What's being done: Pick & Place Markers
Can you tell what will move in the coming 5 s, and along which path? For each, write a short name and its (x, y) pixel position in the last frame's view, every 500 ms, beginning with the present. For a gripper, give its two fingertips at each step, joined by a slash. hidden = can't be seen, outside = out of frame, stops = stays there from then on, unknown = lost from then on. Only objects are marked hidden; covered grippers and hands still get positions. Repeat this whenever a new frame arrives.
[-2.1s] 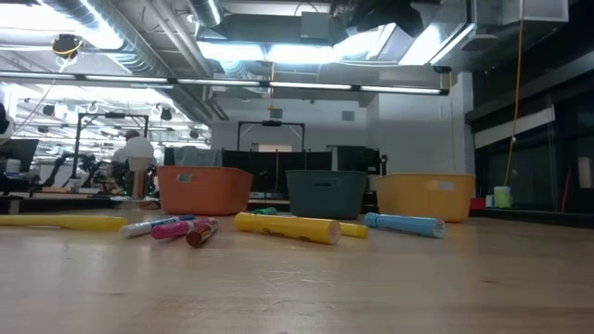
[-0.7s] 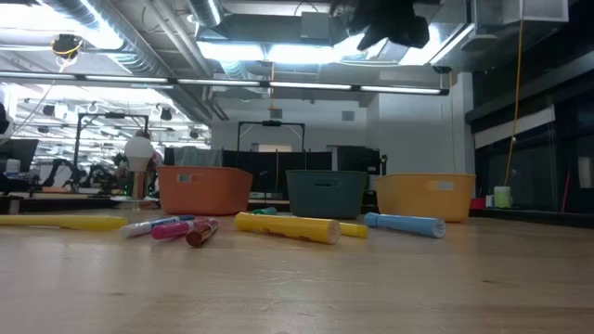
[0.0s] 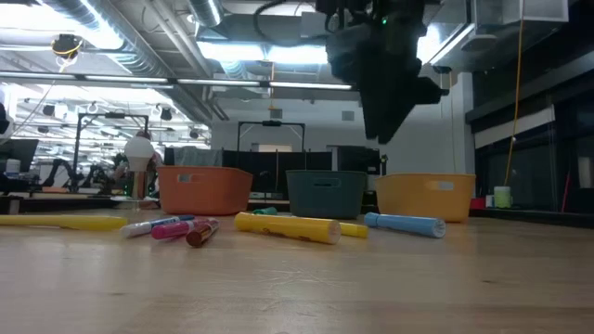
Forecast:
thick light blue marker: (405, 225) (405, 225) (412, 225) (411, 225) (410, 225) (414, 225) (420, 225) (421, 225) (422, 225) (415, 213) (403, 193)
robot's right gripper: (374, 139)/(384, 143) (381, 169)/(394, 170) (384, 184)/(397, 185) (378, 187)/(400, 188) (374, 213)/(397, 212) (376, 217)/(396, 215) (391, 230)/(411, 227) (396, 230)/(402, 228) (395, 230)/(402, 229) (395, 229)/(402, 228) (372, 203)/(378, 203)

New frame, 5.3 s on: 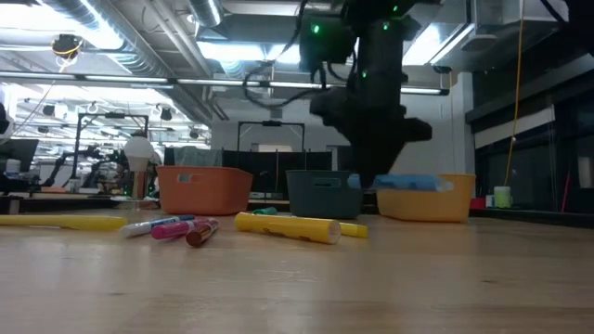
thick light blue marker: (396, 182) (388, 140) (387, 101) (378, 62) (364, 27) (369, 5) (379, 4) (393, 15) (405, 33) (412, 47) (421, 67)
robot's right gripper: (369, 186)/(375, 187) (360, 139)/(366, 142) (361, 97)/(366, 100) (354, 57)/(359, 61) (345, 18)/(349, 21) outside outside (378, 6)/(382, 6) (393, 27)/(397, 27) (398, 42)/(402, 43) (412, 67)/(417, 68)

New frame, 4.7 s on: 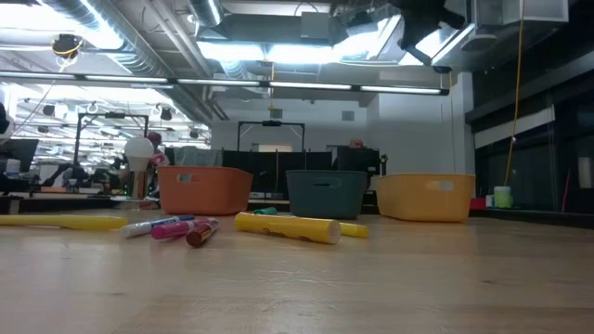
thick light blue marker: (415, 53) (426, 77) (433, 98) (436, 122) (434, 141) (432, 158) (430, 175) hidden hidden hidden hidden
robot's right gripper: (404, 50)/(409, 51) (414, 76)/(419, 77) (421, 99)/(425, 100) (423, 124)/(427, 124) (418, 143)/(423, 144) (408, 155)/(413, 157) (412, 173)/(418, 175) (410, 188)/(416, 189) (409, 203)/(415, 205) stops

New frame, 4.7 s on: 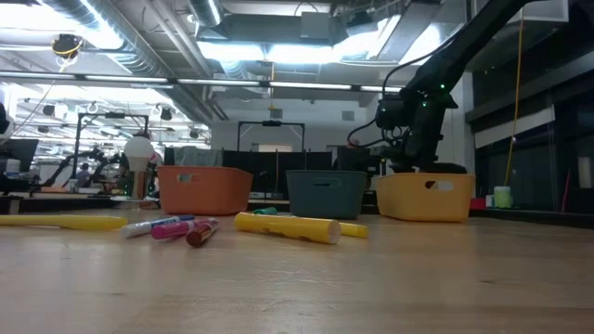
robot's right gripper: (403, 203)/(412, 205) (409, 192)/(410, 192) (407, 156)/(407, 156) (388, 104)/(388, 104) (370, 57)/(370, 57) (359, 17)/(359, 17) outside outside (318, 5)/(318, 5) (316, 26)/(316, 26) (311, 61)/(311, 61)

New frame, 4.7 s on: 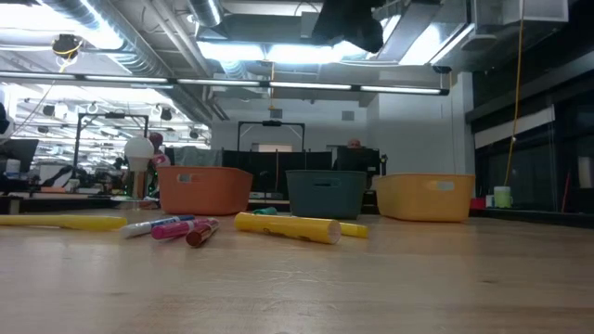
robot's right gripper: (315, 41)/(315, 41) (310, 75)/(310, 75) (317, 112)/(317, 112) (321, 141)/(321, 141) (324, 166)/(324, 166) (322, 166)/(325, 167) (318, 167)/(328, 171) (319, 187)/(332, 189) (322, 203)/(335, 202) (310, 200)/(323, 201) (304, 199)/(317, 200)

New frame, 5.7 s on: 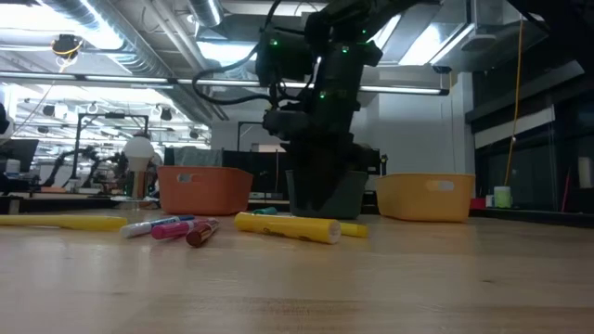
thin white marker: hidden hidden (330, 223) (331, 223) (329, 209) (323, 176) (311, 122) (300, 83) (299, 69) (311, 82) (316, 85)
robot's right gripper: (302, 207)/(315, 208) (306, 223)/(320, 221) (309, 224)/(320, 223) (313, 224)/(315, 224) (317, 223)/(319, 223) (305, 178)/(307, 178) (292, 116)/(294, 118) (289, 64)/(290, 66) (298, 68)/(299, 70) (309, 81)/(310, 82) (313, 84)/(315, 86)

